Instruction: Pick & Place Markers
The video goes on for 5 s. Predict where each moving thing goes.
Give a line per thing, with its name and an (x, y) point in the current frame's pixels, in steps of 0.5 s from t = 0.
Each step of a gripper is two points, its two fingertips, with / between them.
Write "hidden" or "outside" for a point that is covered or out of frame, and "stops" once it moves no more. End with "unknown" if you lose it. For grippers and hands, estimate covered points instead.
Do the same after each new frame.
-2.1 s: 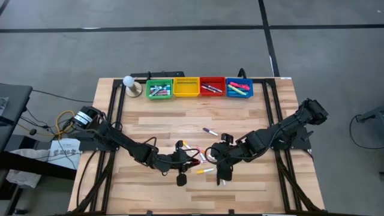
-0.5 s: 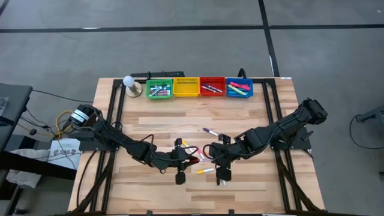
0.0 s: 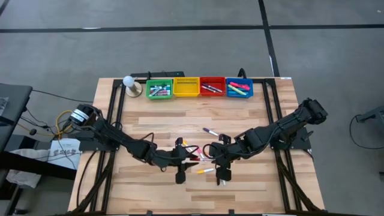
red pen: (202, 160) (203, 147) hidden (215, 80) (213, 86) stops
robot's left gripper: (198, 158)/(199, 163) (194, 148)/(194, 158) (183, 144)/(183, 153) (173, 140)/(173, 147) (172, 137)/(173, 144) (173, 137)/(173, 143) (172, 140)/(172, 147) (169, 151)/(169, 158) (152, 158)/(151, 164) (150, 155)/(149, 162) (147, 156)/(147, 162)
robot's right gripper: (213, 162)/(213, 161) (212, 151)/(212, 150) (215, 112)/(215, 112) (220, 85)/(220, 84) (218, 89)/(219, 88) (215, 87)/(216, 85) (214, 97)/(216, 94) (215, 125)/(217, 122) (221, 139)/(222, 136) (221, 144)/(222, 141) (220, 143)/(222, 140)

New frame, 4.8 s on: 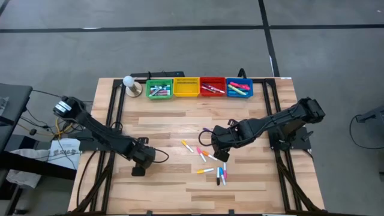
white marker with orange cap: hidden hidden hidden hidden (173, 104) (179, 83) (183, 77) (182, 76) hidden (184, 87) (184, 87)
robot's left gripper: (148, 156)/(147, 162) (148, 157)/(147, 162) (153, 158)/(153, 160) (164, 150)/(164, 152) (173, 101)/(174, 102) (184, 86)/(185, 87) (182, 77)/(183, 78) (182, 77)/(183, 78) (181, 77)/(184, 79) (183, 88)/(185, 90) (173, 113)/(174, 116)
robot's right gripper: (220, 143)/(222, 140) (220, 143)/(222, 140) (220, 143)/(221, 139) (215, 134)/(218, 132) (222, 107)/(224, 106) (222, 92)/(224, 90) (222, 97)/(223, 96) (218, 96)/(219, 95) (217, 96)/(219, 95) (219, 111)/(220, 109) (210, 125)/(211, 123)

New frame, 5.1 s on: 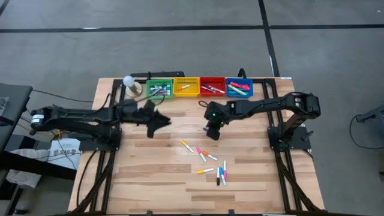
white marker with purple cap: (210, 131) (210, 131) hidden hidden hidden hidden hidden hidden (169, 93) (168, 113) (167, 118)
robot's left gripper: (171, 120)/(171, 123) (168, 138)/(168, 141) (168, 134)/(168, 138) (169, 134)/(169, 138) (169, 135)/(169, 138) (169, 134)/(169, 138) (168, 129)/(169, 133) (167, 123)/(168, 126) (170, 114)/(171, 118) (169, 110)/(171, 117) (175, 125)/(175, 131)
robot's right gripper: (208, 127)/(209, 125) (204, 129)/(205, 127) (205, 130)/(207, 126) (208, 135)/(209, 131) (198, 130)/(199, 129) (178, 100)/(178, 99) (183, 82)/(183, 81) (178, 84)/(179, 83) (167, 94)/(167, 93) (164, 114)/(163, 112) (164, 117)/(163, 116)

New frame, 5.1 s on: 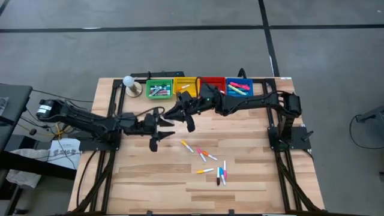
white marker with purple cap: (167, 118) (166, 122) (166, 119) (166, 110) (171, 94) (178, 85) (182, 87) (183, 99) (183, 111) stops
robot's left gripper: (175, 126)/(175, 133) (175, 120)/(175, 126) (175, 121)/(175, 122) (174, 111)/(174, 112) (169, 90)/(170, 91) (184, 82)/(185, 83) (185, 87)/(186, 88) (185, 87)/(186, 89) (185, 89)/(187, 93) (186, 109)/(185, 113) (184, 113)/(184, 116)
robot's right gripper: (164, 119)/(164, 117) (165, 123)/(164, 122) (165, 121)/(164, 120) (166, 115)/(165, 111) (174, 95)/(173, 88) (192, 85)/(193, 79) (201, 93)/(203, 88) (201, 95)/(202, 91) (201, 101)/(202, 97) (201, 106)/(202, 102) (201, 107)/(202, 102)

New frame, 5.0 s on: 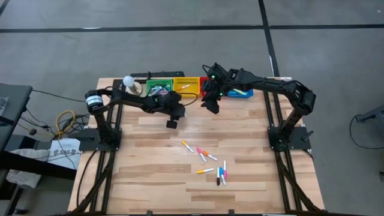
white marker with purple cap: (183, 111) (183, 111) (183, 111) hidden hidden (183, 118) (183, 106) (184, 91) (186, 89) (188, 90) (189, 91)
robot's left gripper: (184, 113)/(184, 116) (185, 114)/(184, 118) (182, 118)/(181, 121) (182, 123)/(181, 125) (184, 121)/(183, 123) (184, 124)/(184, 126) (185, 122)/(184, 123) (186, 94)/(186, 95) (186, 78)/(186, 79) (185, 77)/(187, 79) (187, 79)/(189, 82)

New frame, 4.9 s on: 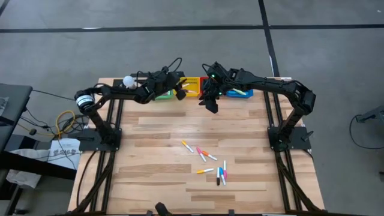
white marker with yellow cap: (188, 146) (188, 146) (188, 146) (188, 146) (188, 146) (188, 146) (188, 146) (188, 147) (188, 144) (187, 136) (186, 122)
robot's left gripper: (185, 76)/(187, 79) (190, 101)/(191, 106) (186, 132)/(185, 137) (183, 139)/(181, 143) (187, 143)/(185, 147) (187, 144)/(185, 148) (187, 143)/(185, 147) (186, 146)/(185, 150) (186, 146)/(184, 150) (184, 140)/(183, 144) (184, 143)/(183, 144)
robot's right gripper: (199, 105)/(199, 101) (202, 112)/(202, 108) (208, 130)/(209, 126) (206, 142)/(209, 138) (207, 148)/(209, 144) stops

